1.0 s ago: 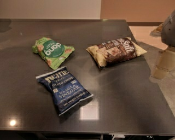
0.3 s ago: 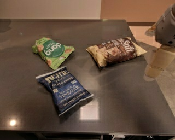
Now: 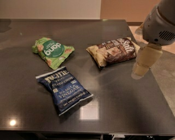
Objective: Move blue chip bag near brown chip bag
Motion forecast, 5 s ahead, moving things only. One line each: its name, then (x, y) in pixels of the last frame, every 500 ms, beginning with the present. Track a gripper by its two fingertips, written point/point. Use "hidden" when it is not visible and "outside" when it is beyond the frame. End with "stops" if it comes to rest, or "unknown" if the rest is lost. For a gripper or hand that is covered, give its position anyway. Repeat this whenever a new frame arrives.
blue chip bag: (64, 89) (64, 89) (64, 89) (64, 89) (64, 89) (64, 89) (63, 87) (65, 82) (71, 76) (78, 64) (87, 51)
robot gripper: (136, 77)/(136, 33) (110, 78)/(112, 35) (95, 86)/(98, 44) (85, 94)/(89, 54) (81, 101)/(84, 62) (78, 108)/(81, 70) (78, 101)/(80, 79) (79, 90)/(80, 83) (84, 78)/(85, 75) (92, 67)/(92, 64) (101, 55)/(101, 52)

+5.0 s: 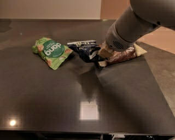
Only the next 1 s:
blue chip bag: (87, 51) (97, 46) (105, 46)
robot gripper: (101, 55)/(101, 52) (109, 51)/(110, 48) (117, 49)/(118, 47)

